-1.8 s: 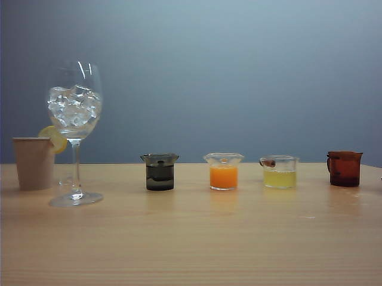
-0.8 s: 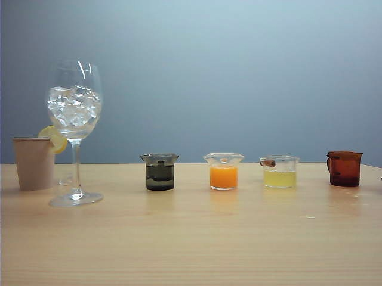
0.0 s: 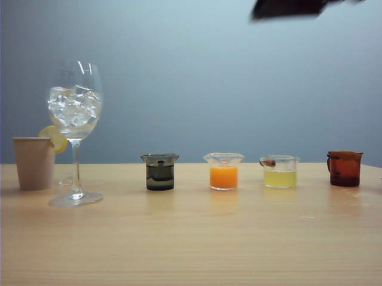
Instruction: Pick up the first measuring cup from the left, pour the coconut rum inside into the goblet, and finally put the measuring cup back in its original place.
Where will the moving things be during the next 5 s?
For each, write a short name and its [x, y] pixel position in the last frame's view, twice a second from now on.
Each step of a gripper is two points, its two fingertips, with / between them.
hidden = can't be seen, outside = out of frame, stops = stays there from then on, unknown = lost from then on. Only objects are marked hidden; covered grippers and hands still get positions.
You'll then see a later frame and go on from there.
smoky gray measuring cup: [160, 172] [160, 172] [160, 172] [160, 172] [160, 172] [160, 172] [162, 171] [162, 170] [159, 169] [157, 163] [153, 102]
robot's right gripper: [240, 16]/[241, 16] [178, 109]/[178, 109] [144, 141]/[145, 141] [125, 156]/[176, 162] [125, 160]/[172, 164] [121, 170]/[167, 173] [137, 171]/[179, 174] [134, 173]/[176, 177] [139, 173]/[165, 176] [133, 168]/[157, 170] [128, 106]/[153, 109]

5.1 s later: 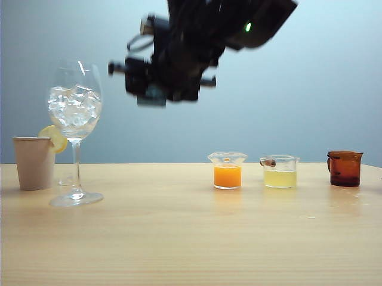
smoky gray measuring cup: [152, 88] [129, 36] [122, 11] [115, 29] [114, 34] [108, 40] [111, 55] [113, 57] [108, 56] [106, 55] [105, 55]
robot's right gripper: [126, 89]/[151, 94] [100, 31]/[125, 40] [93, 4]/[118, 15] [84, 24]/[107, 32] [88, 35]/[111, 41] [74, 29]/[98, 35] [84, 61]/[105, 61] [87, 61]/[106, 58] [83, 62]/[100, 54] [84, 64]/[98, 53] [85, 65]/[98, 52]

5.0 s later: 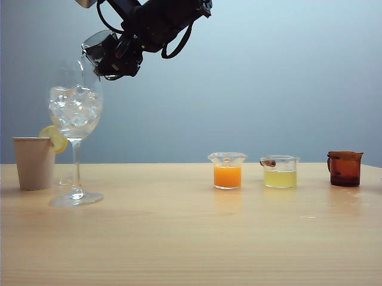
smoky gray measuring cup: [105, 55] [104, 54] [104, 53] [105, 50] [105, 43] [102, 39] [101, 38] [100, 38] [100, 37] [98, 36] [96, 34]
robot's right gripper: [85, 65]/[98, 52] [86, 65]/[97, 51] [86, 65]/[96, 49] [86, 59]/[97, 43] [86, 54]/[96, 37] [84, 52]/[93, 34] [83, 53]/[92, 33] [84, 53]/[91, 33] [84, 54]/[90, 32] [82, 53]/[87, 31] [81, 52]/[84, 29]

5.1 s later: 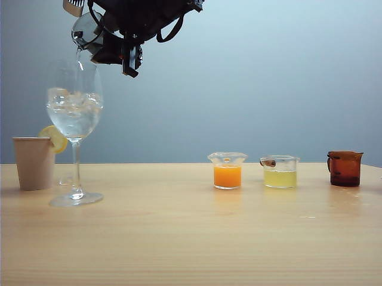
smoky gray measuring cup: [96, 34] [96, 32] [96, 31] [95, 28] [93, 25] [90, 22] [88, 23] [87, 22] [110, 39] [143, 64] [147, 92]
robot's right gripper: [81, 52]/[84, 29] [82, 51]/[83, 26] [82, 49]/[82, 23] [80, 45]/[80, 19] [79, 42]/[78, 15] [77, 35]/[73, 6] [78, 36]/[72, 5] [77, 35]/[70, 4] [103, 43]/[110, 22] [127, 68]/[148, 69] [126, 92]/[150, 96]

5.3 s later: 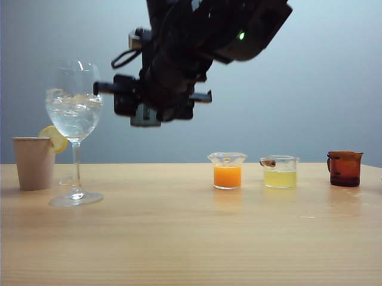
smoky gray measuring cup: [146, 107] [150, 150] [154, 167] [153, 169] [148, 172] [144, 172] stops
robot's right gripper: [122, 113]/[148, 116] [124, 160]/[150, 163] [139, 167]/[163, 168] [135, 175]/[159, 175] [122, 176]/[159, 175] [116, 178]/[160, 177] [124, 171]/[170, 169] [137, 146]/[187, 146] [201, 53]/[202, 53] outside outside

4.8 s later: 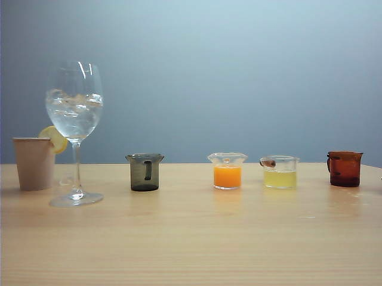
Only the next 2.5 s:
robot's right gripper: outside [352, 22]/[353, 23] [338, 107]/[338, 107] [341, 133]/[341, 133] [349, 114]/[349, 114] outside

